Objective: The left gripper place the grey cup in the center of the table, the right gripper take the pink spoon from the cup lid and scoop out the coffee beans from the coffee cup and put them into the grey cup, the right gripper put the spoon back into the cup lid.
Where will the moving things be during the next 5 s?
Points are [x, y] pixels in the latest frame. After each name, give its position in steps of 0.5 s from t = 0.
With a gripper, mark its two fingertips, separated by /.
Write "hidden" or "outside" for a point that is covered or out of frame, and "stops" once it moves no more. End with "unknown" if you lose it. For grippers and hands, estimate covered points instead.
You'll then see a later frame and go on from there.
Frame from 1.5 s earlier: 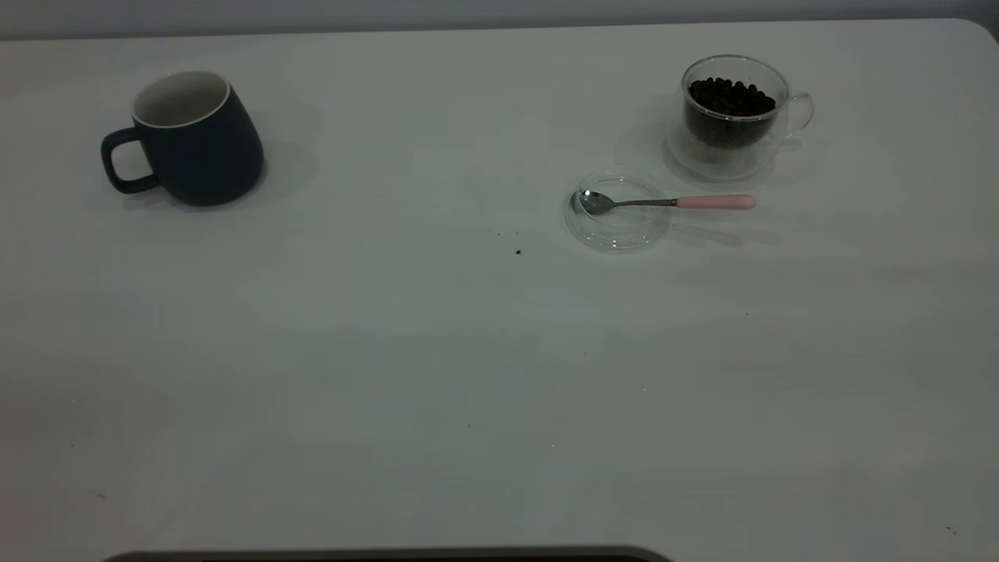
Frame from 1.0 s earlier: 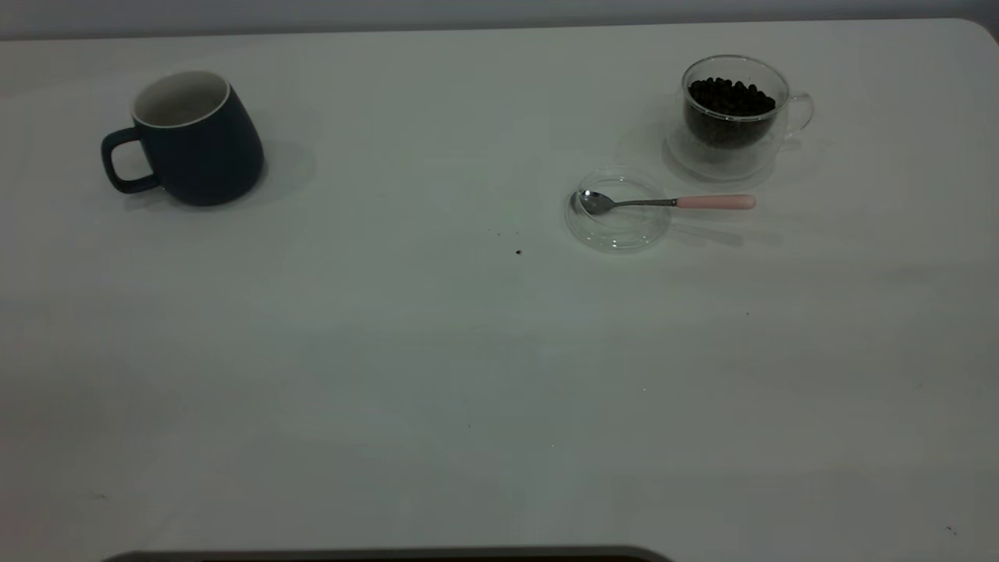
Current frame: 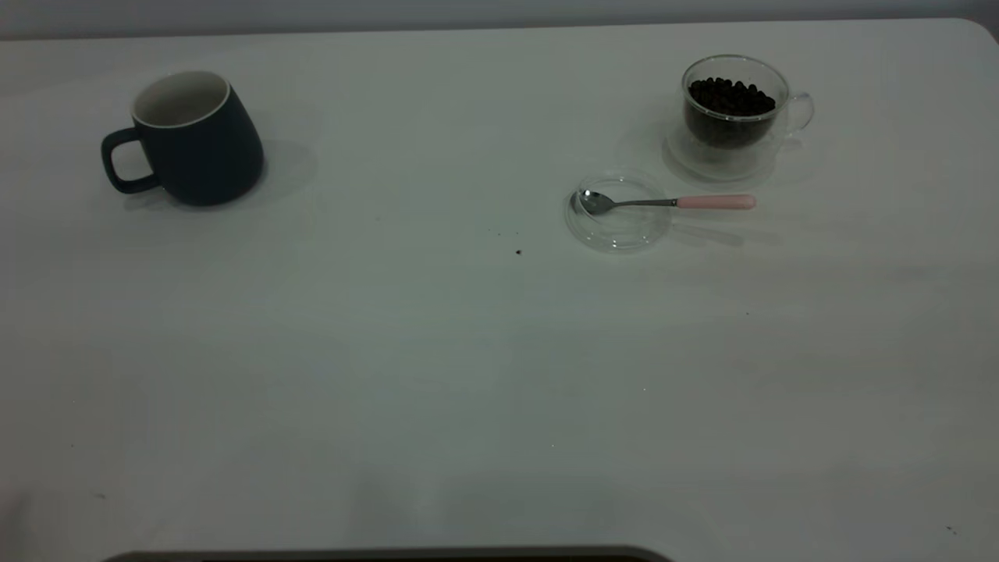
dark grey mug: [187, 139] [187, 139] [187, 139] [187, 139] [202, 136] [355, 145] [445, 155] stops
robot's left gripper: outside outside [14, 11]/[51, 48] [94, 56]/[101, 100] [131, 101]/[135, 143] [304, 111]/[308, 155] [389, 76]/[404, 121] outside outside outside outside

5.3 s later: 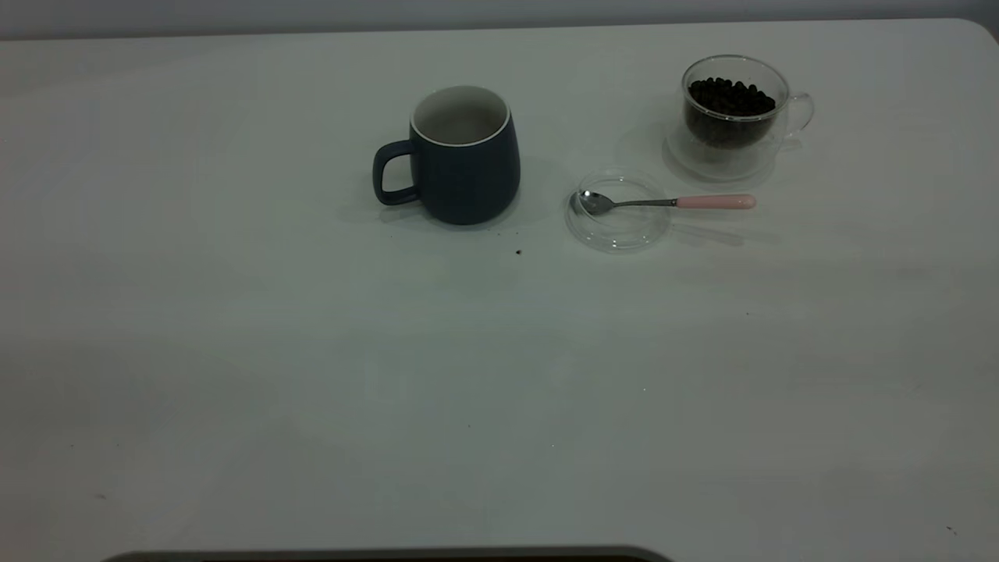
robot's right gripper: outside outside outside outside outside outside [906, 11]/[982, 73] [849, 119]/[897, 183] [781, 172]/[819, 227] [709, 179]/[745, 227] [672, 172]/[702, 215]

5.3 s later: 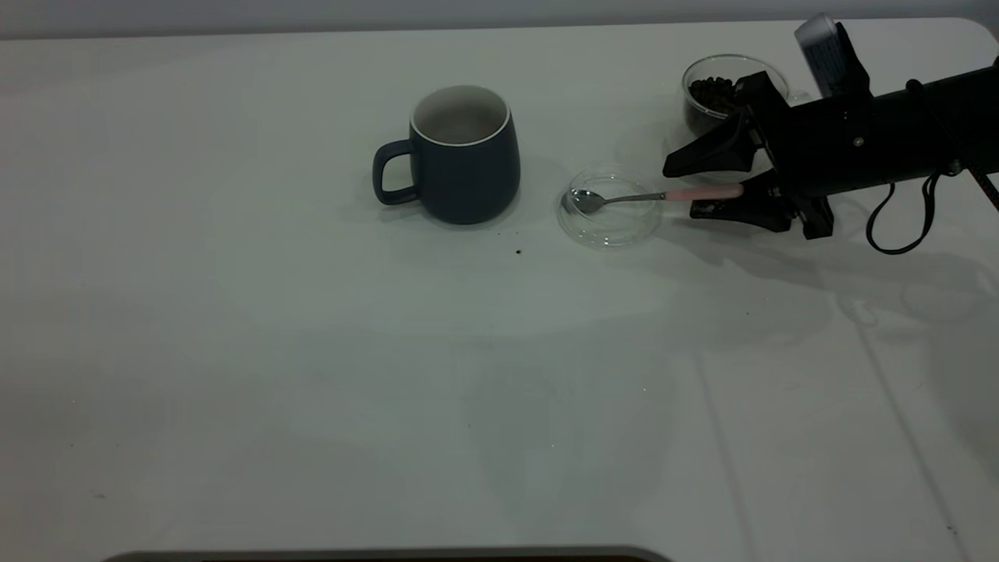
pink-handled spoon: [656, 197] [661, 176] [700, 94] [751, 29] [782, 66] [807, 95] [807, 95] [807, 92] [809, 77] [812, 61] [794, 47]
robot's right gripper: [670, 166]/[695, 206] [684, 187]/[690, 196] [742, 92]/[748, 99] outside [856, 40]/[865, 43] [837, 82]/[846, 85] [835, 85]/[842, 92] [848, 89]/[853, 98] [873, 75]/[877, 85] [868, 73]/[870, 84] [862, 50]/[862, 60]

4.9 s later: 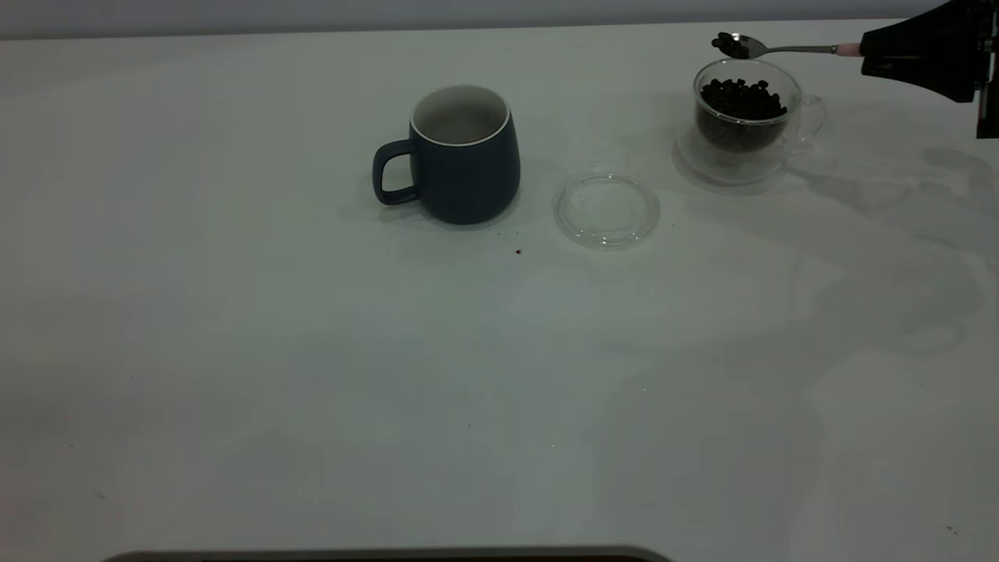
pink-handled spoon: [813, 48] [690, 40] [556, 45] [536, 66] [597, 79] [717, 107] [680, 176] [662, 198] [653, 197] [646, 198] [646, 203]
robot's right gripper: [866, 51]/[867, 62] [771, 37]/[772, 48] [608, 42]/[610, 53] [587, 78]/[592, 82] [624, 4]/[629, 8] [768, 102]/[774, 113] [713, 196]/[717, 205] [694, 185]/[699, 194] [684, 186]/[689, 195] [676, 200]/[681, 211] [674, 190]/[703, 236]

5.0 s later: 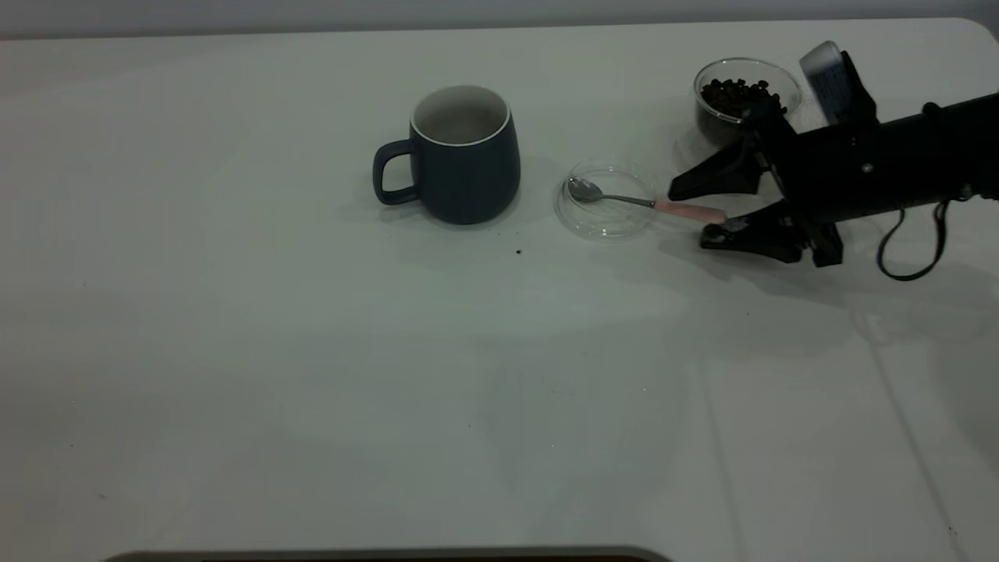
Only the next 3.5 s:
robot's right gripper: [674, 190]/[703, 236] [838, 119]/[892, 152] outside outside outside outside outside outside

